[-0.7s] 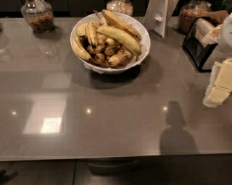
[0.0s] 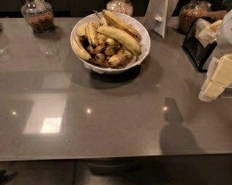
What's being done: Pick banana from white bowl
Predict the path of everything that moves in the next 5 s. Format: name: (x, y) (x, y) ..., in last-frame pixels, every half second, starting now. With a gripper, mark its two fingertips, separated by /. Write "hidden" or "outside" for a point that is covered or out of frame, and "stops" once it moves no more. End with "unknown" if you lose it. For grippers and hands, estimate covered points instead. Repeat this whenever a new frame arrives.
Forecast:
robot gripper: (204, 98)/(199, 36) (187, 81)/(183, 21) (171, 66)/(165, 7) (165, 60)/(156, 2) (162, 57)/(150, 0) (159, 53)/(143, 1) (153, 46)/(130, 3) (150, 45)/(129, 8) (146, 44)/(129, 13) (143, 43)/(129, 18) (141, 41)/(131, 22)

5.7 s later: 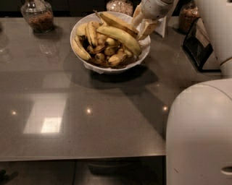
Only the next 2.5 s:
yellow banana with brown spots: (120, 23) (119, 24) (120, 24) (126, 21) (132, 22) (135, 23)
robot gripper: (138, 39)/(133, 27) (138, 38)/(134, 27) (140, 37)/(136, 26) (145, 33)/(141, 24) (153, 30)/(149, 21) (159, 29)/(156, 20)

